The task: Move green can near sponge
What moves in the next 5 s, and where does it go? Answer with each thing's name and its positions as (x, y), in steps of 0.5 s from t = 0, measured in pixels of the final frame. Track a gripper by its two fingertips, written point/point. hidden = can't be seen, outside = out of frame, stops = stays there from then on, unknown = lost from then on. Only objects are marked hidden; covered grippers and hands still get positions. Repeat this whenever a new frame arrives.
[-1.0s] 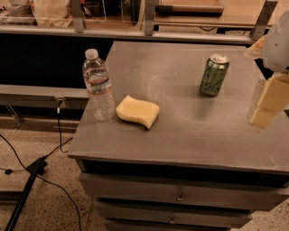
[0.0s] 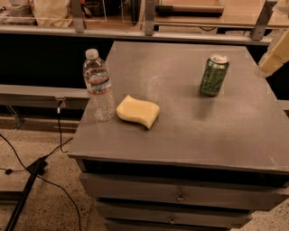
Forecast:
robot gripper: (259, 74)/(274, 8) (255, 56)/(276, 2) (246, 69)/(262, 24) (238, 88)/(247, 50) (235, 90)/(245, 53) (224, 88)/(237, 51) (213, 85)/(230, 51) (203, 83)/(222, 51) (198, 74)/(210, 56) (199, 69)/(208, 55) (202, 69)/(211, 55)

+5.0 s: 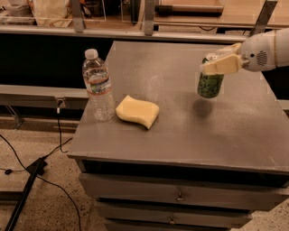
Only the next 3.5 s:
green can: (212, 76) (200, 91) (182, 105) (176, 106) (170, 107) (166, 108) stops
robot gripper: (202, 69)/(211, 55) (193, 85)/(198, 68) (175, 102)/(176, 82) (168, 108)/(170, 82) (161, 115)/(164, 83) (164, 117)/(167, 80) (188, 111)/(191, 72) (211, 105)/(215, 63)

